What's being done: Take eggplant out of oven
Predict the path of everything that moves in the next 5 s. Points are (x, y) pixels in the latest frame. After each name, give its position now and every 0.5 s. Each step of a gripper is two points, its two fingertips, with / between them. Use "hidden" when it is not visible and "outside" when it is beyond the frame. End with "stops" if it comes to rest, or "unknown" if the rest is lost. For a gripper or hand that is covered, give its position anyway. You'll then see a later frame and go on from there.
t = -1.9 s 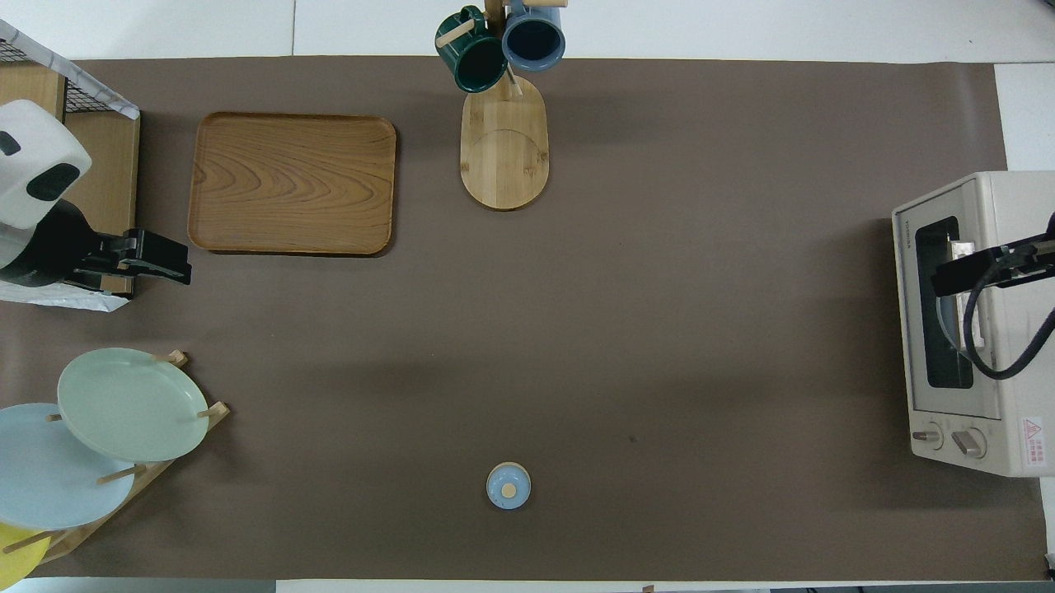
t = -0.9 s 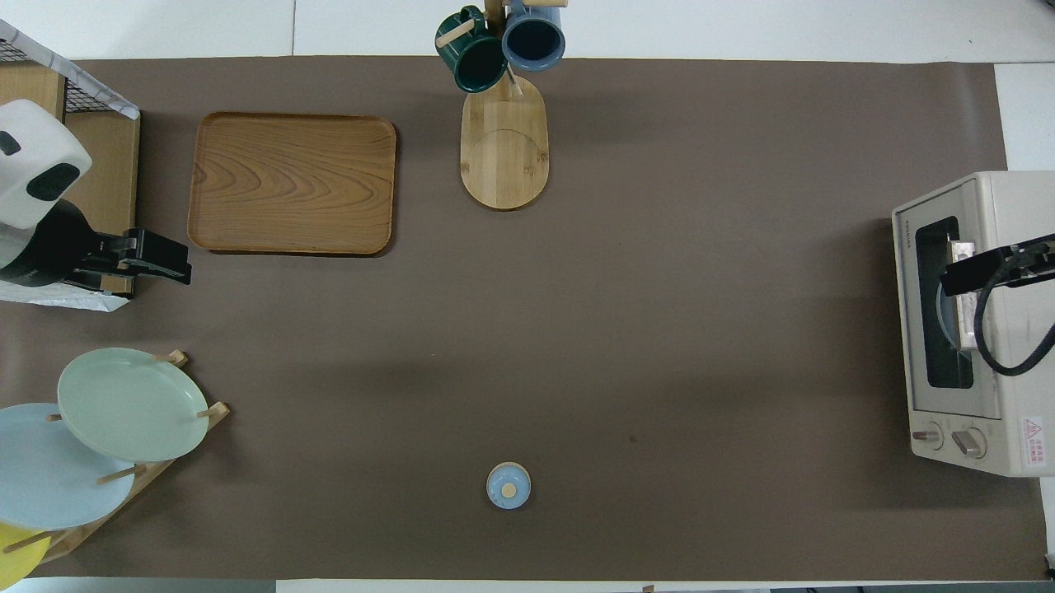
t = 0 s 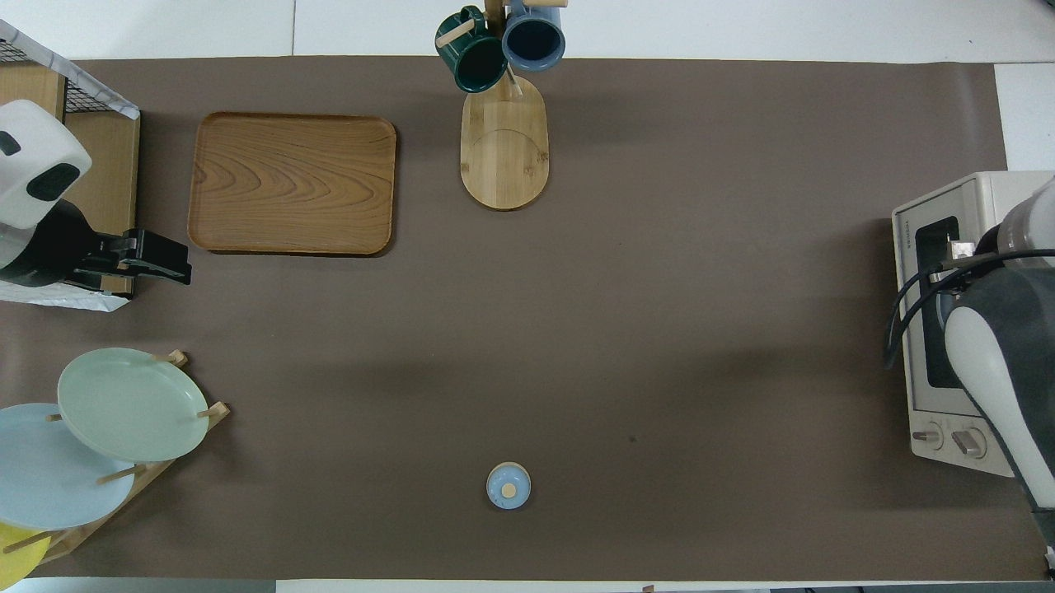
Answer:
toaster oven door: (946, 301) (946, 301) (946, 301) (946, 301) (945, 301) (888, 305) (863, 308) (854, 310) stops
robot's right gripper: (959, 285)/(958, 285) (953, 287)/(952, 287) (961, 288)/(960, 289) (961, 289)/(960, 290) (936, 290)/(935, 290) (849, 294)/(848, 295) (803, 299)/(802, 299) (787, 303)/(787, 303) (774, 296)/(773, 296) (862, 289)/(808, 297) (882, 308)/(839, 315)

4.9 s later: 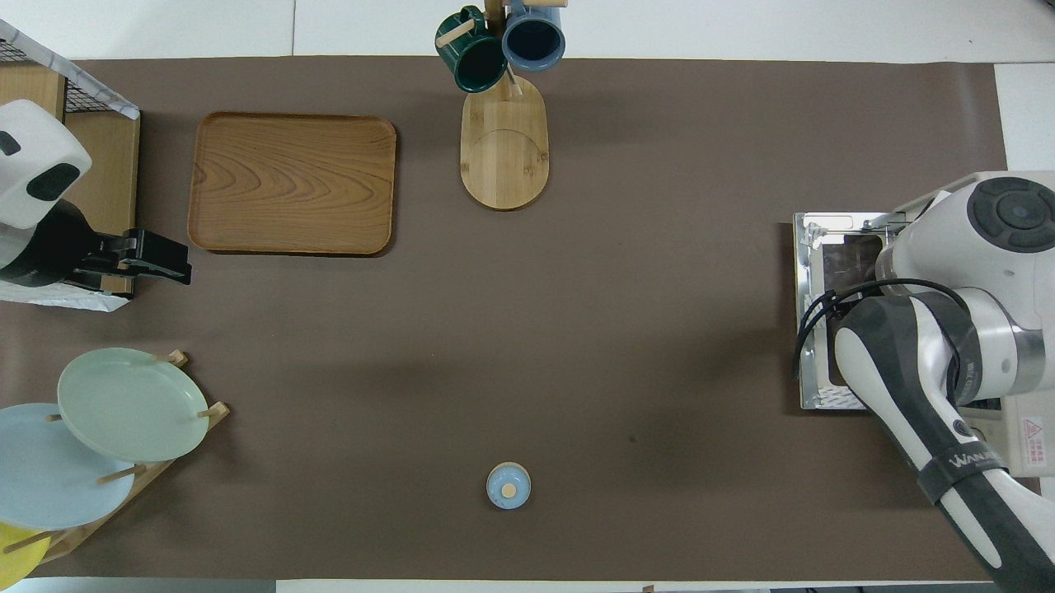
light blue plate: hidden hidden (828, 287) (706, 294) (587, 324) (523, 347) stops
dark purple eggplant: hidden hidden hidden (679, 287) (609, 316) hidden hidden (521, 345) stops
robot's left gripper: (181, 272)/(95, 277) (181, 272)/(95, 277) (181, 272)/(95, 277) (181, 272)/(95, 277) (181, 272)/(95, 277) (181, 272)/(95, 277) (180, 272)/(95, 277) (184, 272)/(99, 277) (317, 272)/(236, 276) (497, 289)/(433, 290) (532, 313)/(473, 310)
robot's right gripper: (885, 303)/(836, 312) (865, 315)/(861, 316) (765, 302)/(764, 302) (605, 311)/(604, 311) (487, 332)/(486, 332) (472, 324)/(448, 323) (580, 284)/(541, 288) (711, 293)/(706, 294) (768, 304)/(763, 305) (790, 314)/(784, 316) (798, 311)/(792, 313)

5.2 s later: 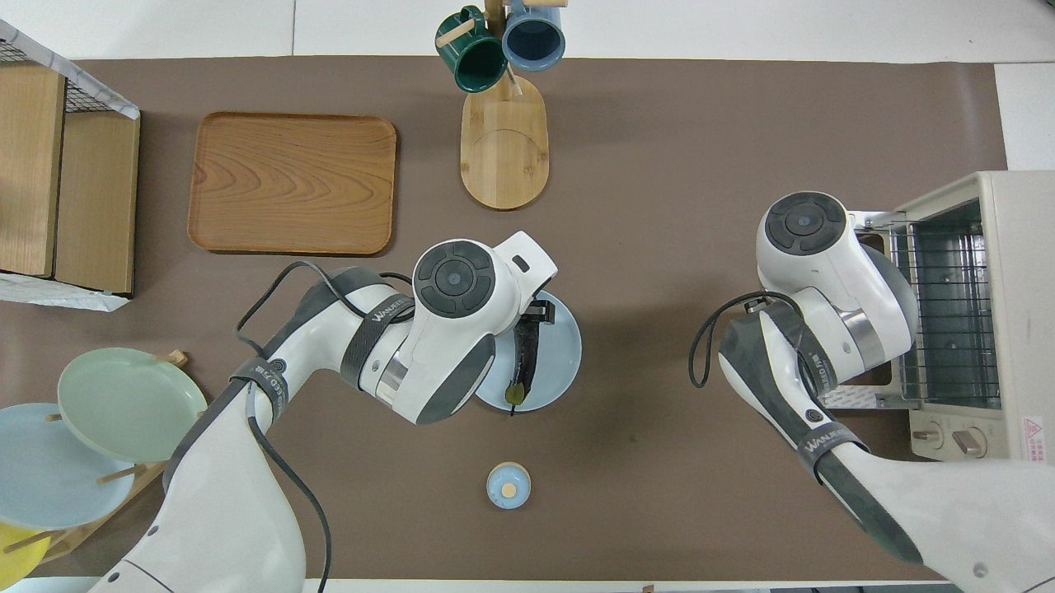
toaster oven door: (857, 310) (912, 305) (946, 301) stops
dark purple eggplant: (523, 344) (523, 344) (521, 343) (511, 334) (446, 294) (316, 214) (291, 184) stops
robot's left gripper: (535, 318)/(477, 315) (542, 330)/(484, 326) (533, 336)/(496, 334) (526, 333)/(506, 333) (464, 258)/(441, 260) (312, 194)/(291, 197) (302, 175)/(283, 177) (300, 163)/(246, 167) (199, 179)/(120, 186) (137, 273)/(45, 286) (145, 272)/(52, 284)
robot's right gripper: (821, 305)/(814, 307) (914, 297)/(906, 299) (970, 302)/(956, 307) (998, 317)/(961, 328) (1021, 307)/(936, 329) (1009, 302)/(925, 317) (1016, 299)/(932, 313) (1019, 297)/(934, 311) (1034, 295)/(947, 310) stops

